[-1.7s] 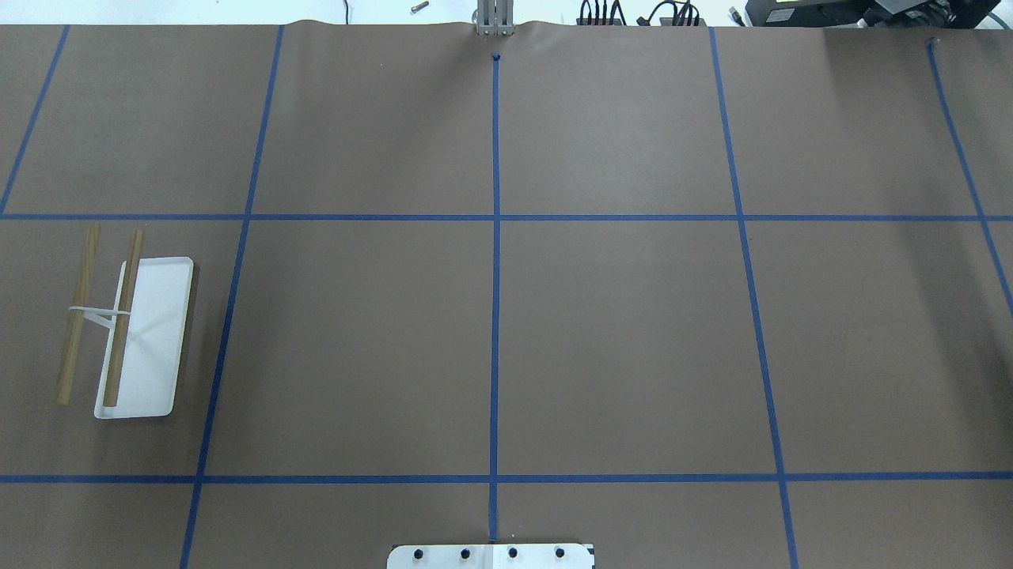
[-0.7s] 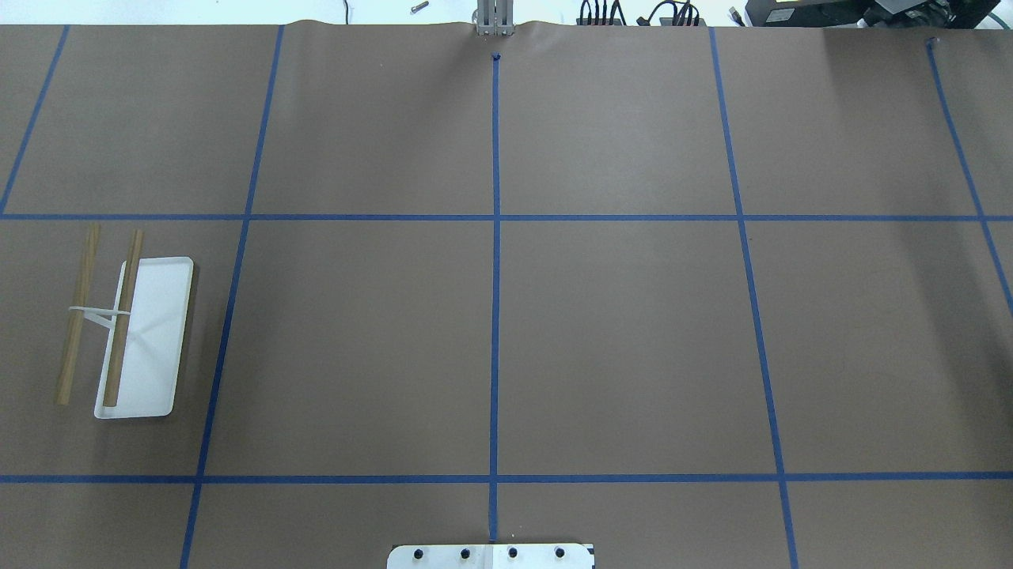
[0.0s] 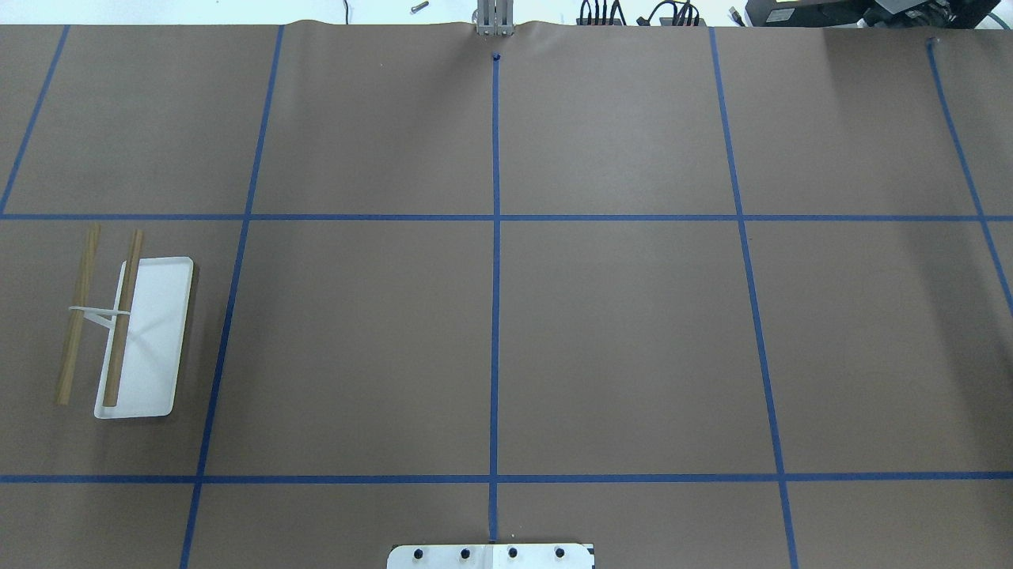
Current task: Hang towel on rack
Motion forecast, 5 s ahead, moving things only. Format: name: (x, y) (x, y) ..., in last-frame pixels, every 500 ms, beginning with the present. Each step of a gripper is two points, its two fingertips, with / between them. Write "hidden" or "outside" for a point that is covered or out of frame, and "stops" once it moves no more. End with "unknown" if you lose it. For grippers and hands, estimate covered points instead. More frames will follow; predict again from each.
grey and blue towel: hidden hidden hidden hidden hidden hidden hidden (999, 224) (957, 111) (836, 98) (700, 152)
robot's left gripper: outside outside outside outside outside outside outside outside (42, 90)/(110, 85) (232, 101)/(291, 77) (353, 106)/(405, 66)
robot's right gripper: outside outside outside outside outside outside outside outside (1010, 74)/(1011, 73) (853, 55)/(854, 55) (702, 129)/(703, 128)

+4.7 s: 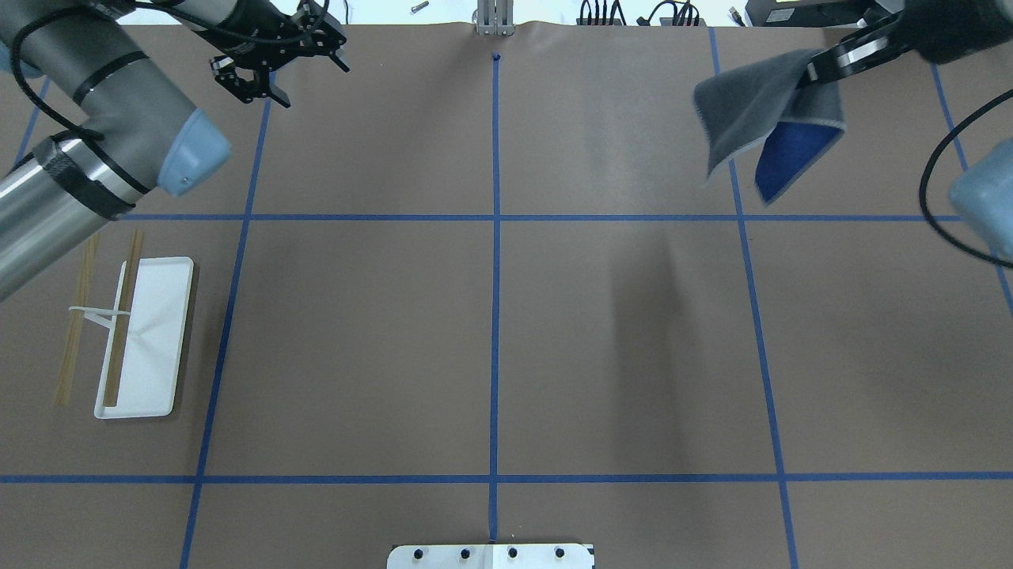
grey and blue towel: (771, 117) (647, 178) (607, 198) (581, 211) (570, 217) (573, 213) (576, 210) (576, 212) (573, 209) (479, 156) (329, 117)
robot's left gripper: (287, 102)/(342, 71) (401, 110)/(454, 64) (483, 131)/(537, 83) (513, 154)/(566, 110) (516, 166)/(569, 123) (520, 173)/(571, 132) (531, 173)/(563, 147) (542, 168)/(553, 160) (539, 152)/(541, 151) (475, 106)/(476, 105) (323, 62)/(323, 61)
robot's right gripper: (786, 83)/(788, 82) (655, 151)/(657, 150) (602, 177)/(604, 176) (582, 188)/(584, 187) (582, 188)/(583, 187) (584, 184)/(586, 183) (585, 182)/(587, 181) (586, 183)/(587, 182) (583, 189)/(592, 183) (606, 209)/(658, 187) (743, 196)/(813, 179)

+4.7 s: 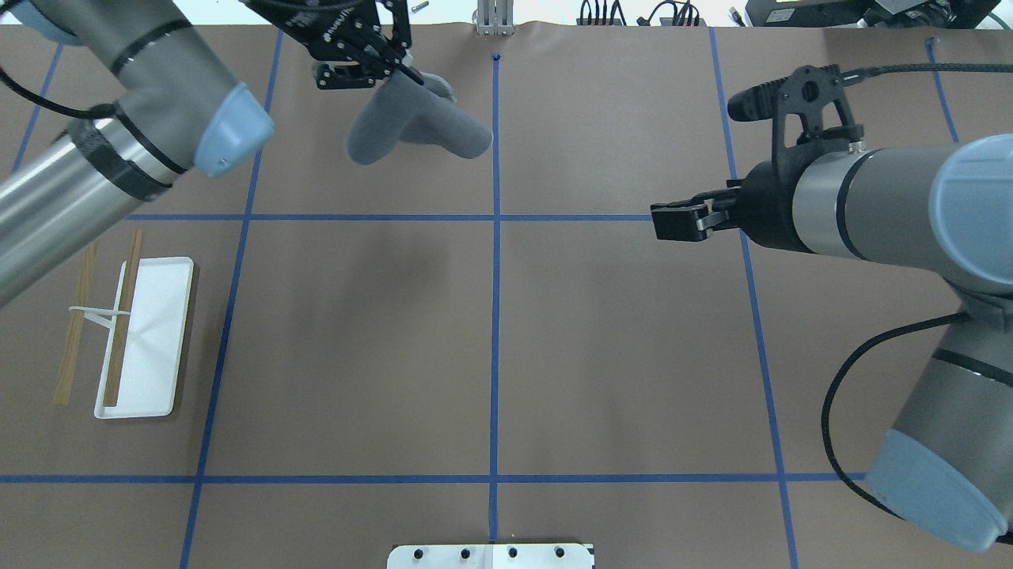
grey and blue towel: (411, 120) (268, 115) (198, 169) (117, 224) (97, 276) (96, 296) (98, 303) (105, 307) (115, 309) stops
robot's left gripper: (414, 84)/(415, 83) (259, 64)/(260, 63) (181, 111)/(182, 110) (86, 177)/(87, 177) (26, 233)/(27, 232) (6, 279)/(7, 279) (32, 298)/(32, 297) (30, 300)/(55, 288) outside/(22, 280) outside outside
robot's right gripper: (655, 212)/(723, 189) (815, 178)/(884, 161) (936, 175)/(1004, 162) (998, 207)/outside (1006, 217)/outside outside outside (1011, 215)/outside outside outside outside

